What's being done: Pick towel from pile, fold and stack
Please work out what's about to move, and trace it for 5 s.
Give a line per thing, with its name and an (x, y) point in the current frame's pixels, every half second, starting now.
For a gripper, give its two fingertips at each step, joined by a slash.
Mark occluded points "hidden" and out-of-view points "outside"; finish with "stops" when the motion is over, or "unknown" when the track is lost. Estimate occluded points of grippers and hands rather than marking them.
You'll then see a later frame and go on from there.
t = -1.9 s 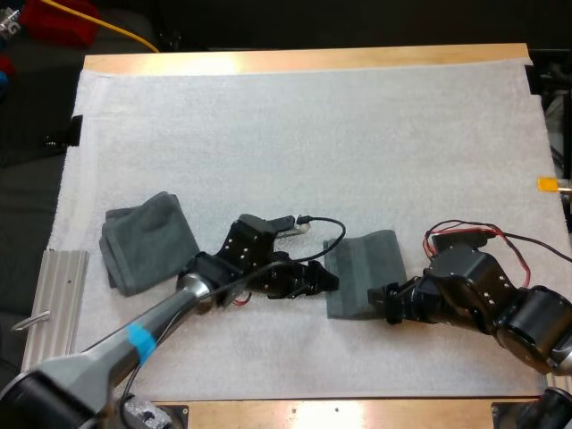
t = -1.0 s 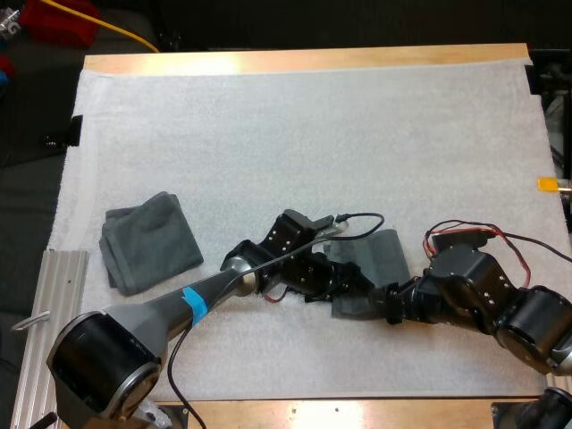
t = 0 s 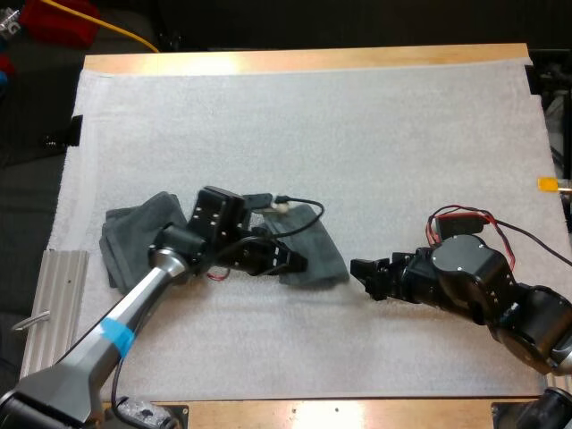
folded dark gray towel: (305, 248) (240, 239) (175, 230) (160, 244) (155, 246) stops
robot's left gripper: (312, 264)/(315, 263) (243, 221)/(246, 222) (169, 227)/(172, 226) (151, 263)/(158, 262) (112, 261)/(145, 257) (98, 240)/(141, 233) (112, 210)/(154, 201) (120, 209)/(159, 200) (132, 221)/(169, 211) (132, 219)/(169, 210) (116, 208)/(156, 198)
robot's right gripper: (353, 265)/(391, 246) (353, 266)/(392, 246) (353, 266)/(392, 246) (355, 270)/(394, 250) (356, 271)/(395, 251) (355, 273)/(393, 253) (345, 264)/(381, 242) (339, 262)/(374, 239) stops

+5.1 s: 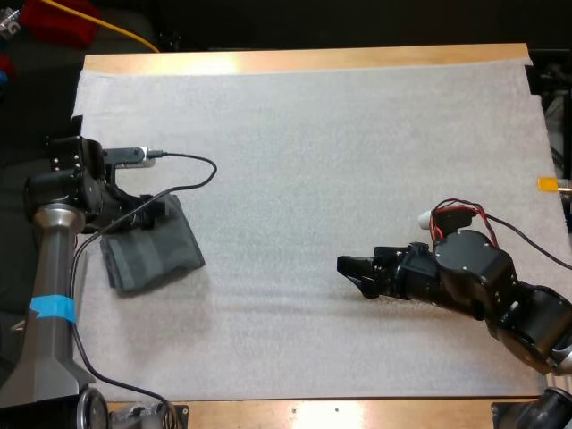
robot's left gripper: (116, 214)/(157, 204) (130, 254)/(169, 244) (139, 254)/(176, 243) (120, 197)/(161, 187) (123, 194)/(166, 188) (140, 199)/(183, 197) (139, 205)/(183, 203) (136, 207)/(181, 206) (126, 215)/(173, 220) (116, 241)/(167, 252) (115, 299)/(167, 313)
robot's right gripper: (339, 262)/(374, 239) (339, 263)/(373, 240) (339, 263)/(373, 240) (339, 263)/(373, 240) (349, 258)/(385, 234) (399, 244)/(440, 226) (452, 243)/(498, 226) (512, 237)/(565, 230) (522, 239)/outside (530, 252)/outside (525, 279)/outside

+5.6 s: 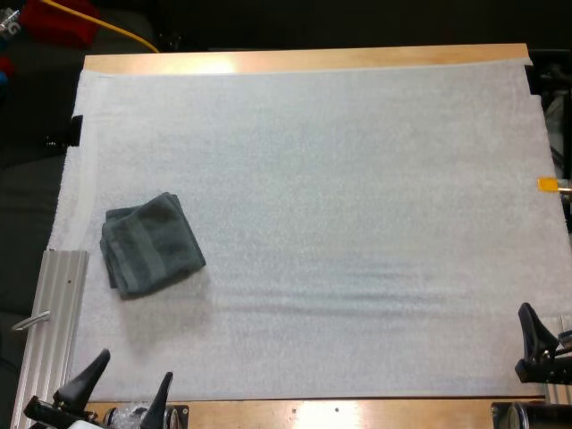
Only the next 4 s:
robot's left gripper: (109, 363)/(164, 382) (128, 369)/(178, 385) (117, 348)/(170, 365) (124, 318)/(175, 334) (109, 313)/(159, 314) (109, 312)/(159, 313) (109, 312)/(159, 313) (112, 311)/(162, 314) (118, 310)/(167, 316)
robot's right gripper: (525, 312)/outside (522, 322)/outside (519, 303)/outside (507, 304)/(565, 291) (500, 306)/(555, 294) (495, 312)/(548, 300) stops

